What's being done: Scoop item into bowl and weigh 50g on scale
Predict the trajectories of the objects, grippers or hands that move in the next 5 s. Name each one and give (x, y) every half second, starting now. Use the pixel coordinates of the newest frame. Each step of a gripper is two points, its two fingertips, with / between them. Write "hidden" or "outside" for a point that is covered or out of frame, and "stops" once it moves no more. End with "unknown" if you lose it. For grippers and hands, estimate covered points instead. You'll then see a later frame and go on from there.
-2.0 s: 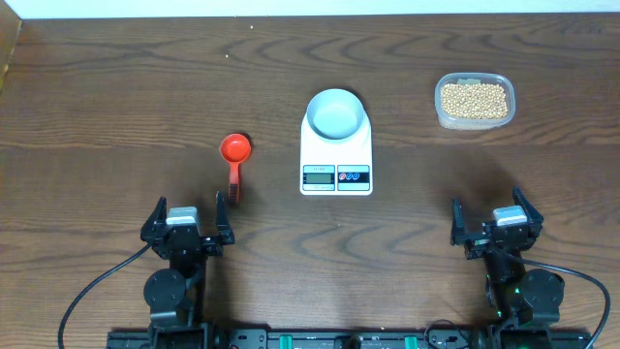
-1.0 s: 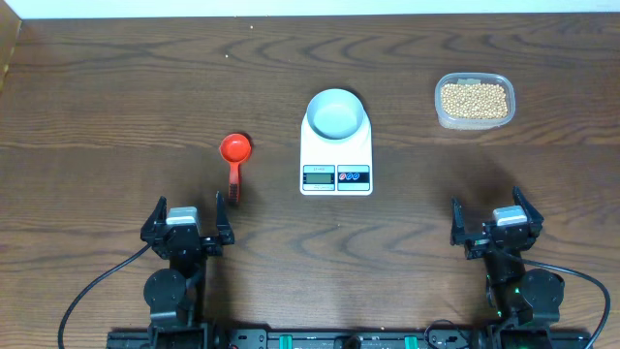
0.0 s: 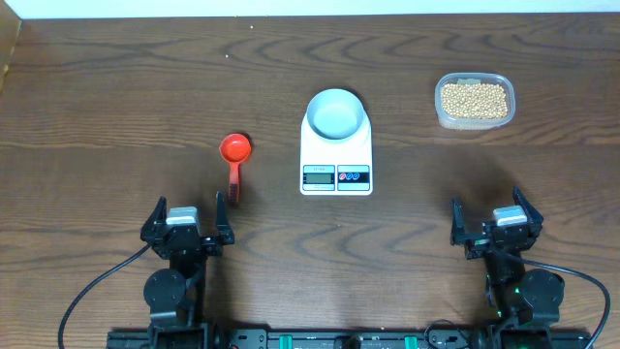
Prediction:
robot's left gripper: (166, 198)/(218, 197) (166, 198)/(218, 197) (165, 198)/(218, 197) (174, 195)/(226, 198) (184, 176)/(235, 184) (193, 130)/(240, 138) (206, 128)/(247, 133) (204, 128)/(245, 132) (203, 142)/(232, 145) (209, 141)/(229, 143) (210, 140)/(228, 141)

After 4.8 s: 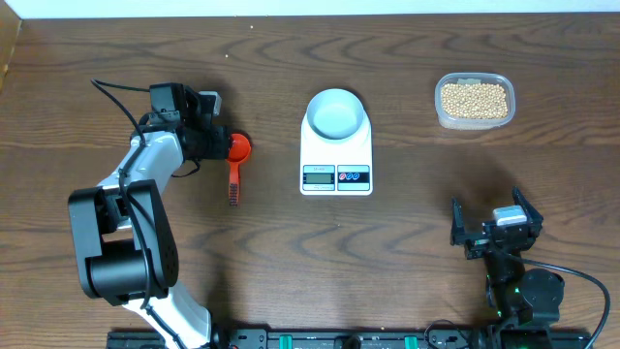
red measuring scoop: (234, 161) (234, 161) (235, 159) (233, 139) (241, 130) (280, 148) (311, 158) (317, 157) (318, 156) (320, 155) (325, 155)
robot's left gripper: (210, 140)/(228, 141) (210, 140)/(228, 141) (215, 145)/(227, 145) (218, 137)/(219, 136) (205, 123)/(206, 122) (255, 162)/(256, 161) (285, 165)/(286, 163) (289, 162)/(291, 161) (289, 162)/(291, 161) (290, 161)/(291, 159) (298, 164)/(299, 162)
robot's right gripper: (454, 199)/(509, 190) (454, 199)/(509, 190) (454, 199)/(509, 190) (454, 199)/(509, 190) (454, 199)/(509, 190) (454, 199)/(509, 190) (453, 199)/(508, 189) (432, 206)/(483, 181) (413, 190)/(449, 155) (397, 165)/(413, 145) (380, 164)/(392, 158)

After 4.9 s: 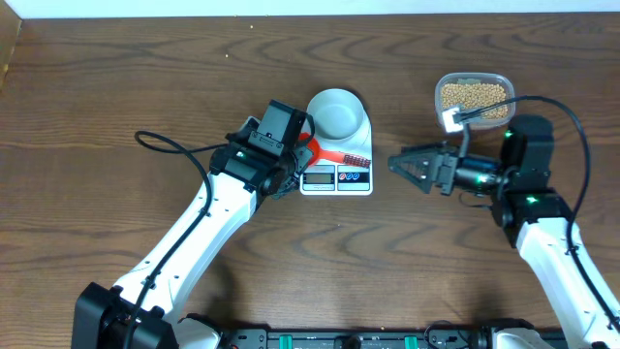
red measuring scoop: (323, 154) (332, 158) (343, 163) (350, 165) (350, 164) (353, 164) (369, 143) (395, 122) (428, 101) (443, 98) (446, 105)
robot's left gripper: (295, 162)/(296, 161) (308, 168)/(309, 167) (323, 177)/(325, 176) (326, 173)/(327, 172) (326, 173)/(327, 172) (315, 183)/(334, 159) (293, 178)/(320, 144) (274, 147)/(312, 125) (304, 145)/(347, 150) (337, 162)/(376, 173) (345, 167)/(382, 178)
robot's right gripper: (390, 161)/(401, 154) (363, 167)/(376, 162) (364, 164)/(372, 162) (364, 166)/(369, 165) (366, 167)/(368, 166) (367, 166)/(367, 166) (382, 147)/(382, 147) (404, 133)/(404, 133) (433, 105)/(433, 105) (461, 112)/(461, 112) (461, 114)/(461, 114)

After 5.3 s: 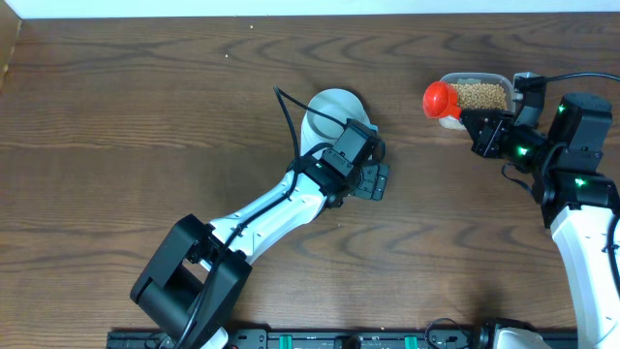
red measuring scoop: (448, 105) (449, 105) (449, 105) (451, 101) (452, 99) (452, 99) (452, 99) (455, 105) (457, 110) (457, 114) (457, 117)
robot's left gripper: (346, 168)/(382, 179) (346, 166)/(382, 177) (344, 172)/(380, 182) (344, 173)/(378, 182) (344, 176)/(377, 185) (348, 175)/(382, 184) (352, 171)/(385, 182) (342, 130)/(380, 145) (302, 116)/(340, 128) (294, 138)/(328, 158) (284, 139)/(321, 162)
robot's right gripper: (462, 114)/(462, 114) (462, 114)/(462, 114) (463, 114)/(463, 114) (465, 111)/(465, 111) (466, 109)/(466, 109) (466, 109)/(466, 109) (466, 109)/(466, 109) (467, 109)/(467, 109) (469, 119)/(469, 119) (471, 120)/(471, 120) (470, 125)/(470, 125)

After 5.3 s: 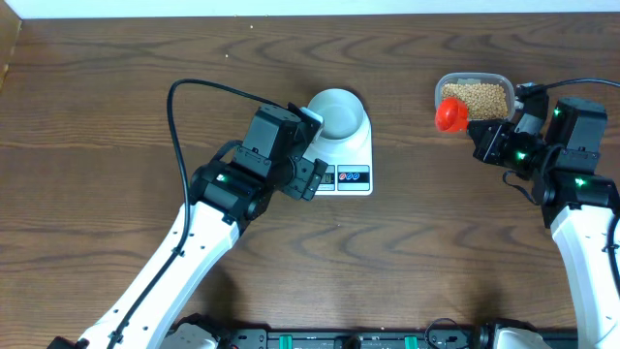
red measuring scoop: (457, 119) (457, 121) (457, 122) (458, 123) (459, 125) (479, 99) (493, 83) (494, 89) (486, 94) (480, 97) (481, 98)
robot's right gripper: (470, 126)/(470, 126) (469, 128)/(469, 128) (469, 129)/(469, 129) (470, 130)/(470, 130) (470, 131)/(470, 131) (493, 99)/(493, 99) (501, 78)/(501, 78) (501, 85)/(501, 85) (495, 92)/(495, 92) (484, 97)/(484, 97) (483, 99)/(483, 99)

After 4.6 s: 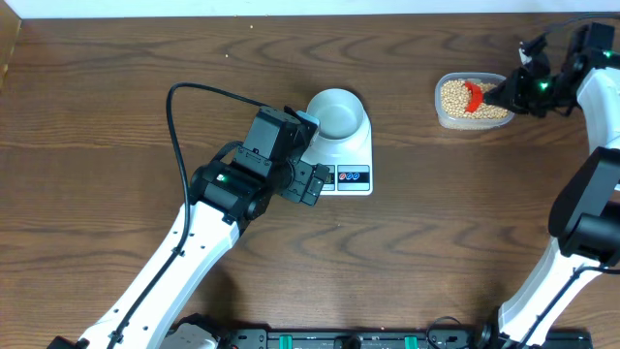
red measuring scoop: (480, 97) (481, 99) (482, 101) (483, 103) (492, 95) (499, 88) (497, 80) (460, 78) (416, 87) (372, 96) (357, 99)
robot's right gripper: (486, 98)/(486, 98) (480, 101)/(480, 101) (478, 104)/(478, 104) (503, 107)/(503, 107) (510, 100)/(510, 100) (522, 96)/(522, 96) (518, 88)/(518, 88) (484, 82)/(484, 82) (436, 86)/(436, 86) (393, 97)/(393, 97) (377, 99)/(377, 99)

